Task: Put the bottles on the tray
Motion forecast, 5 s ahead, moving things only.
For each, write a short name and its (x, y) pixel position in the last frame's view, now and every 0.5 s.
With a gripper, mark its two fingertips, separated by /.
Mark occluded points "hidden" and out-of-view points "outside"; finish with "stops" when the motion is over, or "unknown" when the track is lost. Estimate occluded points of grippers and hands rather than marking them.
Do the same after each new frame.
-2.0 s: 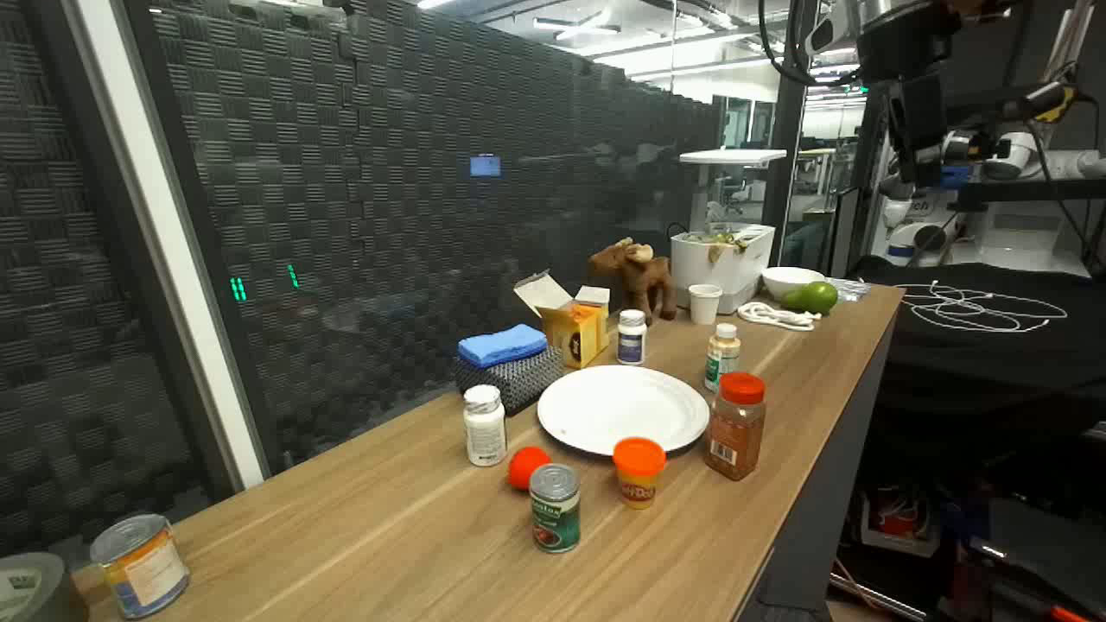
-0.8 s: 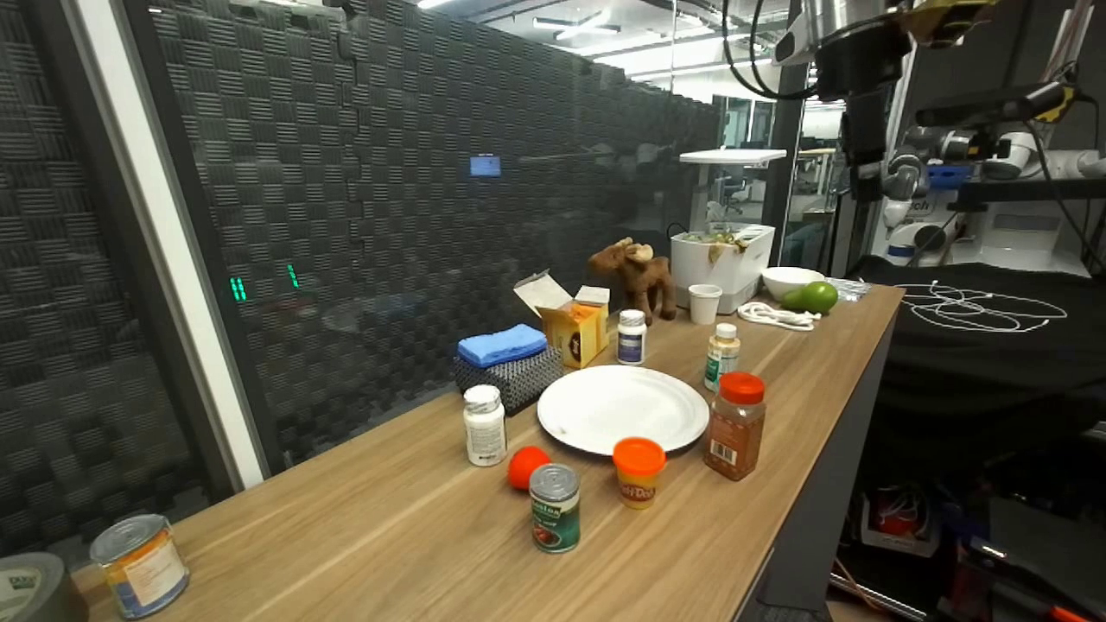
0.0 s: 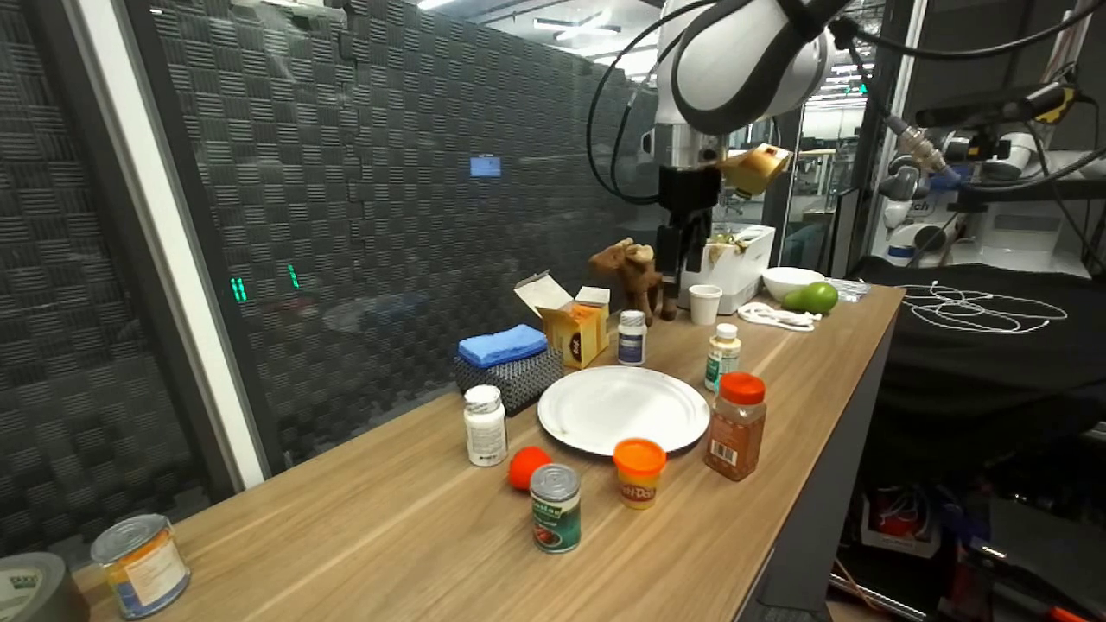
white bottle with purple label: (631, 339) (631, 339) (631, 339) (631, 339) (632, 335) (637, 312) (640, 322) (618, 364) (601, 375) (589, 375) (586, 373)
gripper: (694, 271)/(674, 296) (675, 297)/(654, 323) (655, 301)/(633, 325) (653, 308)/(631, 331) (644, 318)/(632, 331) (646, 293)/(635, 304) (656, 303)/(648, 316) (629, 352)/(622, 367) (611, 348)/(603, 363) (599, 351)/(589, 365) (598, 348)/(587, 366)

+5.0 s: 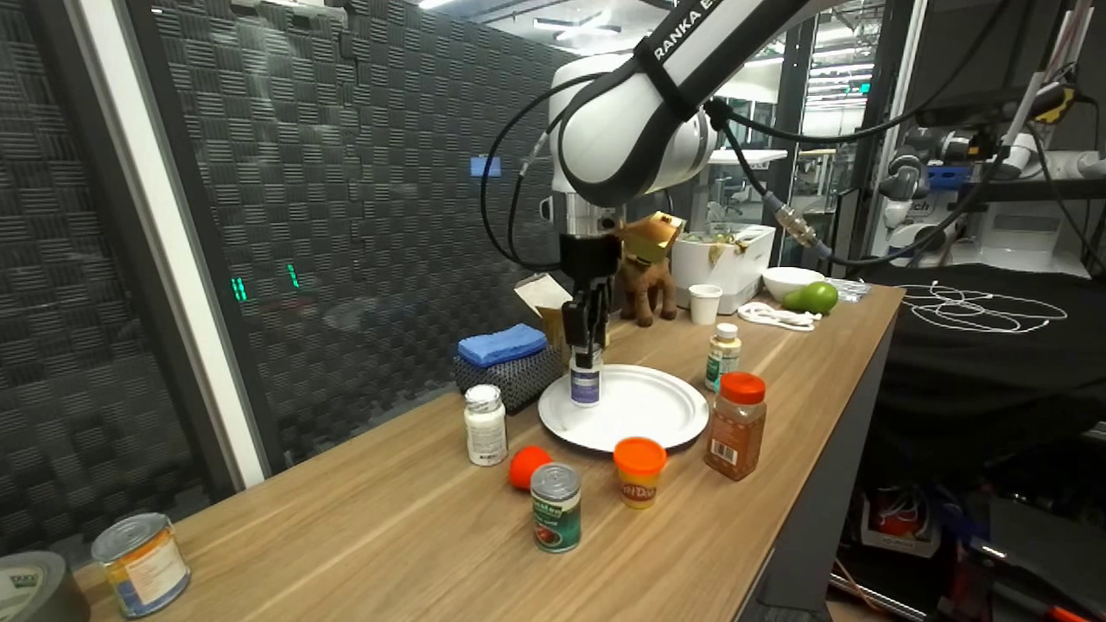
beige bottle with green label: (722, 358) (722, 358) (722, 358) (722, 358) (722, 358) (722, 358) (721, 354) (704, 320) (679, 339) (649, 362) (634, 364)
gripper: (598, 348)/(587, 366) (611, 298)/(592, 323) (707, 260)/(682, 279) (751, 304)/(727, 325) (749, 320)/(726, 341) (733, 321)/(715, 338) (724, 330)/(717, 338) (709, 291)/(702, 299) (676, 308)/(670, 317) (646, 339)/(641, 348) (627, 330)/(622, 339)

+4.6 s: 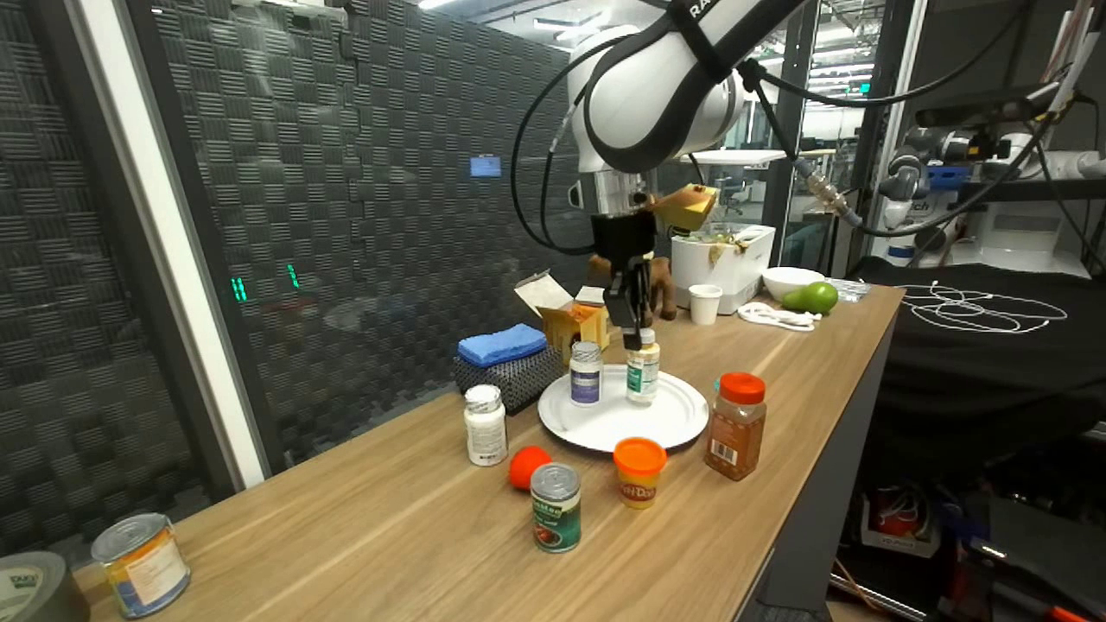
beige bottle with green label: (643, 366) (632, 364) (622, 361) stops
gripper: (640, 338)/(636, 347) (626, 329)/(621, 337) (621, 333)/(616, 341) (619, 332)/(612, 343) (620, 299)/(603, 322) (673, 264)/(645, 282) (739, 303)/(704, 318) (762, 347)/(725, 362) (772, 379)/(735, 397) (765, 386)/(729, 405) (761, 389)/(726, 409)

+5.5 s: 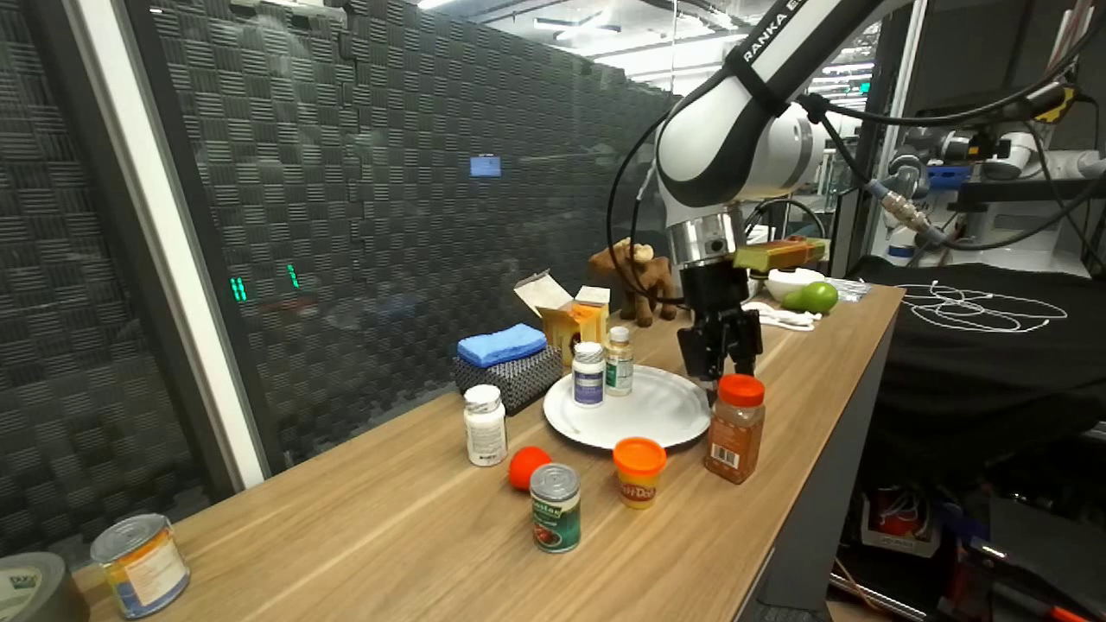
green tub with teal lid: hidden hidden (721, 369) (727, 356) (720, 359) (679, 381) (654, 372) (646, 378) stops
gripper: (749, 393)/(722, 408) (741, 389)/(720, 401) (727, 355)/(709, 369) (743, 349)/(725, 364) (729, 349)/(715, 364) (685, 369)/(675, 384) (658, 361)/(649, 376) (652, 368)/(643, 382) (646, 367)/(637, 382) (648, 358)/(636, 378) (665, 326)/(646, 349)

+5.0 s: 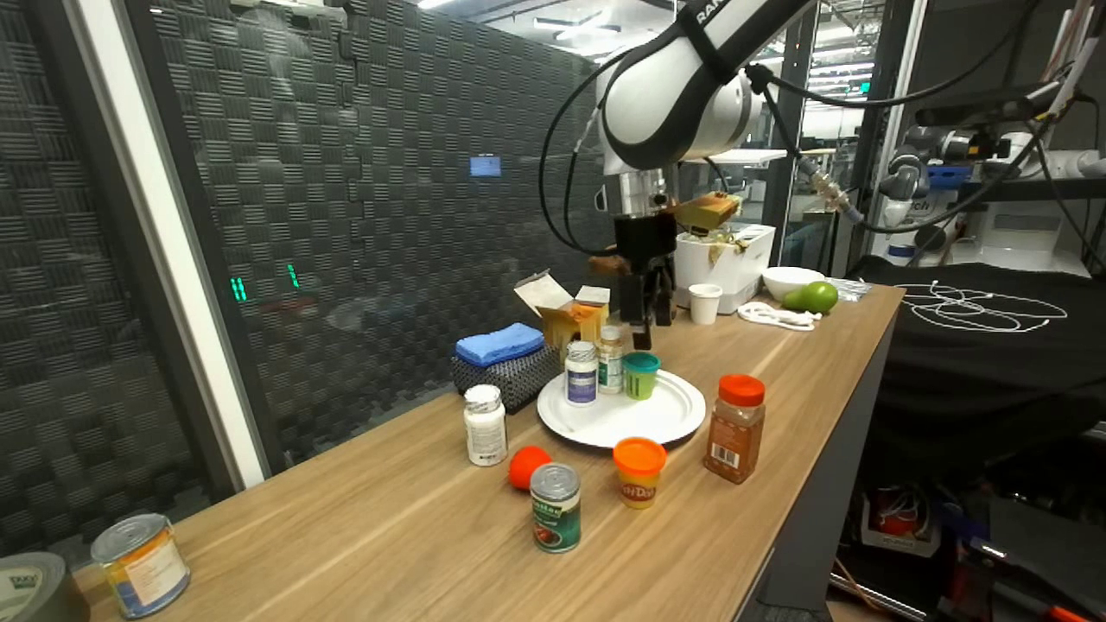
spice jar with red lid: (734, 428) (734, 428) (734, 428) (734, 428) (734, 428) (734, 428) (731, 424) (730, 392) (708, 373) (673, 377) (644, 377)
gripper: (665, 326)/(646, 349) (722, 309)/(696, 332) (757, 328)/(733, 360) (768, 368)/(750, 409) (771, 377)/(754, 418) (759, 384)/(746, 413) (745, 386)/(735, 406) (762, 357)/(754, 378) (720, 320)/(712, 338) (675, 347)/(666, 365) (640, 339)/(629, 355)

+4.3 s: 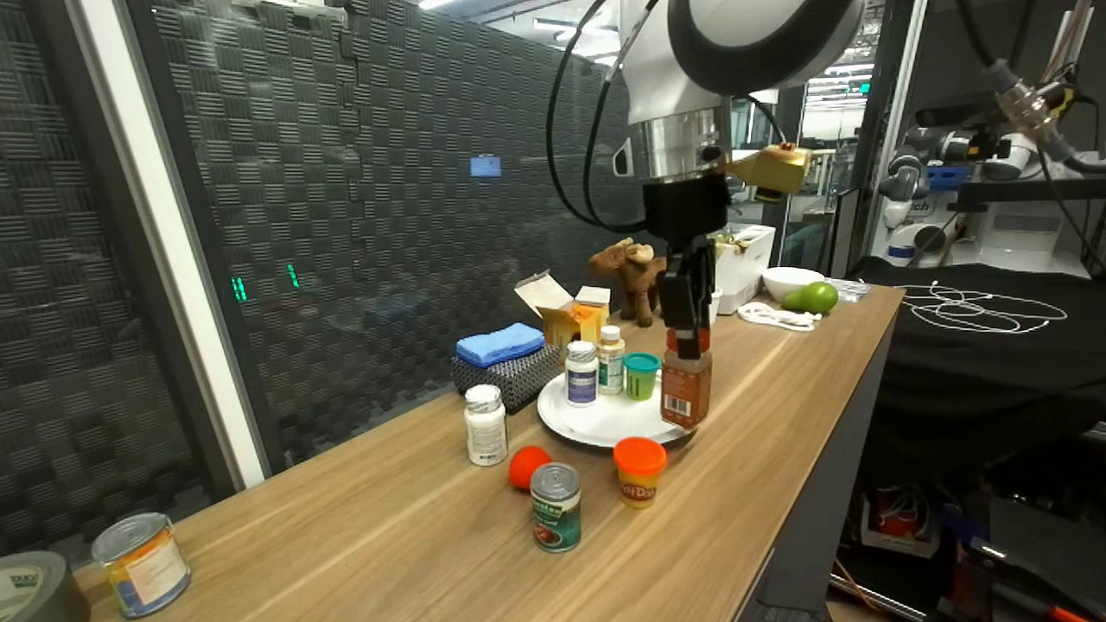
spice jar with red lid: (686, 377) (658, 377) (629, 377) (612, 373) stops
gripper: (699, 338)/(691, 356) (648, 340)/(637, 357) (636, 348)/(625, 364) (624, 340)/(612, 356) (631, 330)/(620, 346) (634, 317)/(616, 345) (621, 281)/(600, 311) (569, 301)/(543, 338) (533, 367)/(503, 411) (505, 387)/(469, 433) (495, 377)/(456, 418)

